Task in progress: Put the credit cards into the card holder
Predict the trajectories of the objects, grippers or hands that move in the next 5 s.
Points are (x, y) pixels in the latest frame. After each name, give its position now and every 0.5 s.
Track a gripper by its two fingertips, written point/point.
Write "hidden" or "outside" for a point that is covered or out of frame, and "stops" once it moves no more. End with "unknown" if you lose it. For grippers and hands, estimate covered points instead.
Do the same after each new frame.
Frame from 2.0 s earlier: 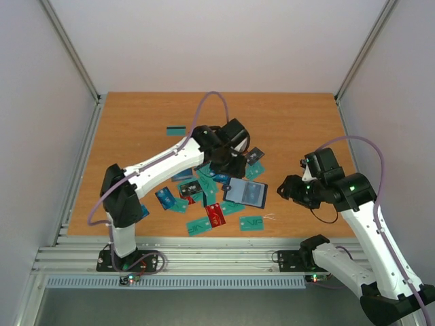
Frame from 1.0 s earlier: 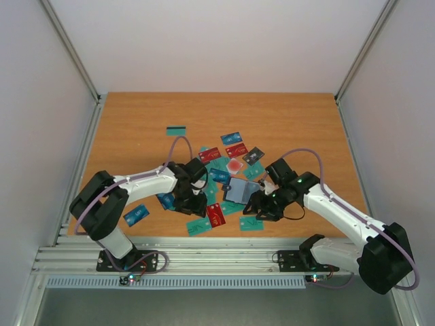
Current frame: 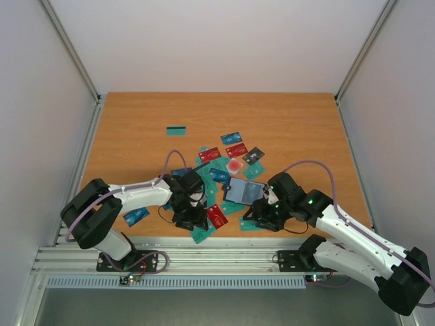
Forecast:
teal credit card: (203, 232) (205, 234) (205, 234) (204, 234) (203, 234) (204, 231) (224, 216) (244, 201) (252, 192) (250, 190) (249, 188)
robot's left gripper: (193, 230)/(207, 230) (193, 234)/(207, 234) (185, 231)/(194, 231) (186, 231)/(194, 231) (191, 233)/(197, 233) (193, 233)/(198, 233) (195, 211)/(202, 212) (209, 193)/(216, 194) (232, 184)/(236, 185) (230, 185)/(234, 185) (229, 187)/(232, 188)
robot's right gripper: (244, 218)/(256, 225) (236, 231)/(249, 236) (206, 236)/(220, 241) (202, 236)/(215, 243) (200, 235)/(208, 241) (202, 237)/(204, 238) (210, 231)/(210, 232) (246, 197)/(247, 197) (252, 196)/(252, 196) (249, 193)/(250, 193) (251, 190)/(252, 190)

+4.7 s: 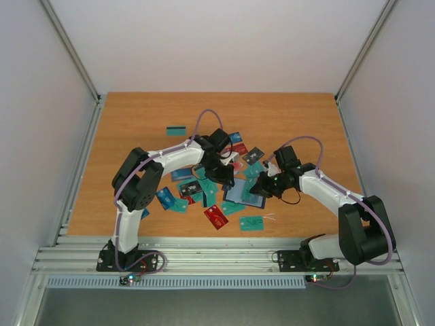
teal credit card: (249, 189) (249, 187) (248, 187) (248, 186) (247, 185) (246, 185) (244, 187) (240, 188) (236, 187) (235, 187) (235, 191)
dark blue card holder: (245, 193) (245, 193) (245, 193) (244, 192) (243, 192) (243, 191) (243, 191) (241, 190) (239, 190) (238, 189) (236, 193)
robot's left gripper: (230, 185)/(234, 186) (229, 188)/(232, 188) (227, 189)/(231, 190) (227, 190)/(230, 190) (227, 190)/(230, 191) (226, 190)/(229, 191) (226, 190)/(229, 191) (226, 189)/(229, 190) (214, 183)/(217, 184) (216, 185)/(218, 186) (217, 185)/(219, 186)
robot's right gripper: (251, 191)/(251, 191) (251, 190)/(251, 190) (249, 189)/(250, 189) (252, 188)/(252, 188) (250, 188)/(250, 188) (247, 187)/(247, 188) (246, 188)/(246, 188) (241, 191)/(241, 192) (239, 191)/(240, 191) (238, 189)/(238, 190) (238, 194)/(238, 194)

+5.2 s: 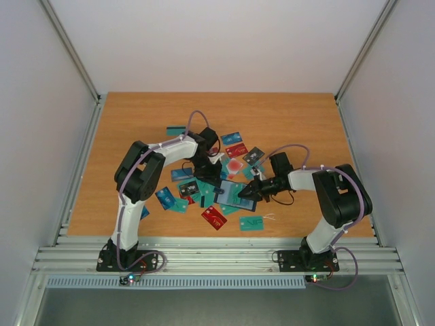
teal credit card: (237, 193) (231, 192) stops
robot's left gripper: (218, 186)/(220, 186) (218, 186)/(220, 186) (218, 186)/(220, 186) (219, 185)/(221, 185) (219, 185)/(221, 185) (219, 185)/(221, 185) (219, 185)/(221, 185) (218, 184)/(222, 184) (212, 175)/(221, 177) (216, 183)/(226, 189) (215, 187)/(224, 194)
robot's right gripper: (238, 196)/(239, 196) (235, 196)/(235, 196) (230, 194)/(231, 196) (232, 190)/(238, 194) (231, 190)/(239, 194) (229, 191)/(238, 195) (225, 189)/(234, 193) (227, 188)/(236, 192) (243, 193)/(254, 197) (252, 199)/(267, 205) (256, 204)/(272, 209)

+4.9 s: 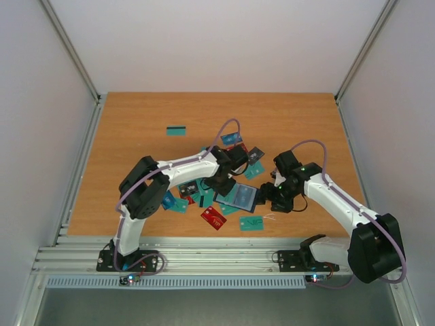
teal credit card: (228, 192) (229, 193) (235, 194) (238, 195) (237, 195) hidden hidden hidden hidden hidden hidden
dark blue card holder: (237, 196) (238, 196) (243, 198) (246, 198) (244, 197) (242, 196) (241, 195) (240, 194) (241, 194) (240, 194) (237, 194)
robot's left gripper: (215, 186)/(225, 193) (214, 185)/(221, 190) (221, 187)/(222, 187) (229, 192)/(229, 192) (230, 194)/(230, 195) (230, 194)/(230, 195) (229, 194)/(230, 194) (230, 193)/(231, 194) (236, 193)/(237, 194) (229, 193)/(229, 193) (228, 194)/(228, 194)
robot's right gripper: (256, 203)/(271, 209) (257, 204)/(273, 210) (254, 202)/(269, 210) (255, 199)/(268, 209) (252, 196)/(263, 206) (250, 192)/(259, 202) (248, 189)/(256, 198) (244, 180)/(251, 190) (244, 179)/(250, 188) (239, 176)/(245, 186) (236, 173)/(240, 182)

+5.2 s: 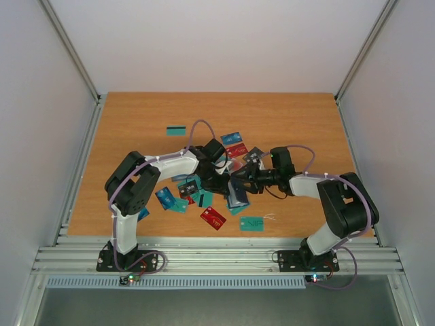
robot's left gripper: (228, 194)/(228, 194) (223, 193)/(224, 193) (225, 192)/(226, 192) (230, 195)/(231, 195) (230, 195)/(231, 195) (231, 194)/(233, 193) (226, 192)/(235, 190) (236, 184)/(242, 183) (234, 187)/(235, 187) stops
robot's right gripper: (231, 175)/(236, 184) (230, 182)/(235, 190) (229, 183)/(235, 190) (232, 183)/(238, 191) (235, 189)/(241, 196) (232, 193)/(237, 199) (233, 192)/(238, 198) (233, 191)/(238, 197) (236, 185)/(241, 189) (234, 186)/(239, 188) (233, 190)/(237, 191)

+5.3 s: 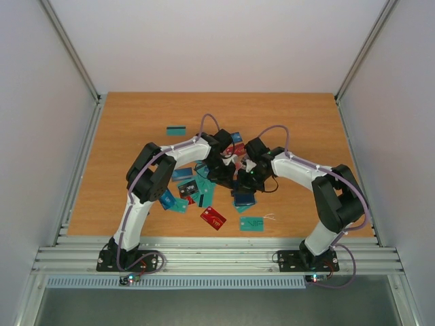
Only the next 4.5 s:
robot's left gripper: (232, 188)/(233, 188) (231, 189)/(232, 189) (230, 188)/(231, 188) (228, 177)/(231, 177) (237, 185)/(239, 185) (236, 187)/(238, 187) (235, 187)/(237, 187) stops

